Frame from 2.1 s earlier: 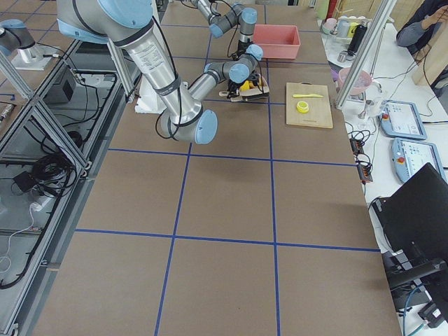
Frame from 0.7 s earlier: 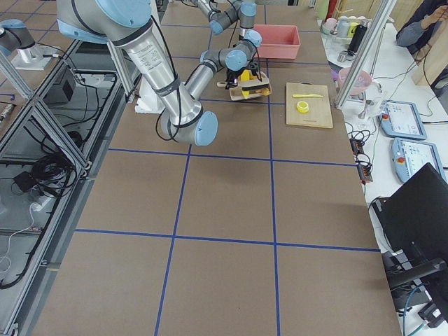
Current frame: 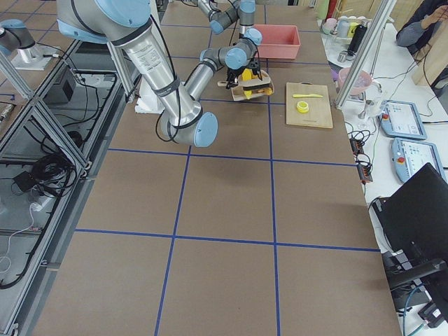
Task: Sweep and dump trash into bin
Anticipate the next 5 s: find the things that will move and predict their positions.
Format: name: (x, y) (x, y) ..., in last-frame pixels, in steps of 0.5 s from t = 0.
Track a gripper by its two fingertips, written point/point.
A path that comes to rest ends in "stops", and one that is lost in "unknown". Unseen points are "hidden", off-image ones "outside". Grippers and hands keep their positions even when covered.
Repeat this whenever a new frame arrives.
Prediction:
beige hand brush with black bristles: (249, 83) (249, 80) (249, 78) (255, 87) (267, 121) (278, 156) (259, 188) (248, 200) (241, 202) (240, 199) (247, 190)
beige dustpan: (252, 84) (253, 83) (255, 81) (262, 76) (273, 57) (284, 39) (284, 17) (279, 7) (270, 4) (264, 3) (261, 6)
yellow toy corn cob: (247, 82) (249, 81) (250, 79) (253, 74) (264, 57) (275, 39) (275, 20) (271, 11) (266, 7) (262, 6) (258, 8)
tan toy ginger root: (264, 90) (266, 88) (268, 86) (269, 80) (281, 60) (292, 40) (289, 20) (284, 11) (277, 7) (271, 6) (268, 11)
brown toy potato: hidden hidden hidden (267, 72) (277, 53) (287, 33) (285, 12) hidden hidden hidden hidden
robot's left gripper: (249, 67)/(244, 67) (251, 65)/(246, 66) (252, 64)/(247, 65) (254, 61)/(249, 62) (262, 48)/(256, 49) (274, 24)/(269, 26) (273, 7)/(269, 9) outside outside outside outside
robot's right gripper: (226, 85)/(227, 88) (225, 81)/(226, 85) (227, 80)/(227, 83) (232, 97)/(233, 100) (243, 133)/(245, 136) (250, 163)/(250, 167) (230, 190)/(229, 195) (218, 199)/(217, 205) (210, 202)/(209, 207) (215, 193)/(214, 198) (222, 186)/(222, 191)

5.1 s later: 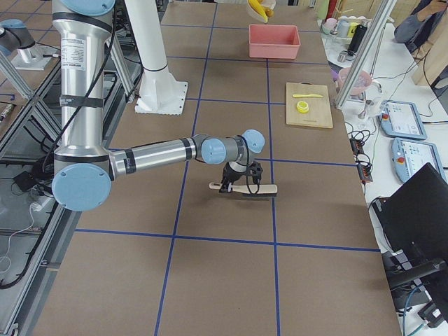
beige dustpan: (260, 6) (253, 9) (246, 12) (249, 9) (253, 7) (253, 10) (249, 23) (242, 40) (230, 62) (222, 75) (219, 79)
yellow toy corn cob: (258, 8) (265, 24) (272, 38) (273, 39) (275, 41) stops
tan toy ginger root: (267, 12) (265, 28) (263, 42) stops
robot's left gripper: outside outside outside outside outside outside (241, 4)/(237, 5) (237, 25)/(232, 26) (229, 49)/(224, 49) (225, 63)/(219, 63) (221, 65)/(215, 65)
robot's right gripper: (223, 186)/(223, 191) (224, 185)/(224, 190) (224, 183)/(224, 190) (225, 180)/(225, 191) (230, 176)/(230, 194) (250, 184)/(251, 203) (242, 211)/(243, 234) (239, 217)/(239, 241) (238, 222)/(239, 245) (242, 220)/(244, 243) (243, 214)/(245, 237)

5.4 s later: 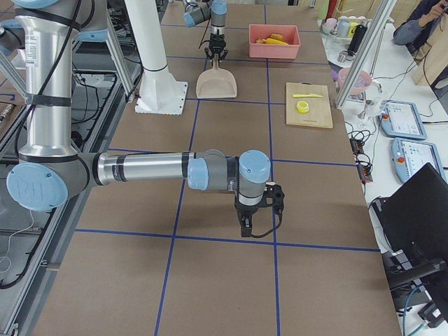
robot's left gripper: (219, 66)/(214, 66) (221, 67)/(212, 66) (225, 62)/(211, 61) (240, 43)/(226, 45) (259, 16)/(246, 20) outside/(251, 4) outside outside stops
robot's right gripper: (243, 209)/(244, 233) (241, 212)/(242, 236) (242, 212)/(243, 236) (240, 215)/(240, 240) (237, 219)/(237, 243) stops

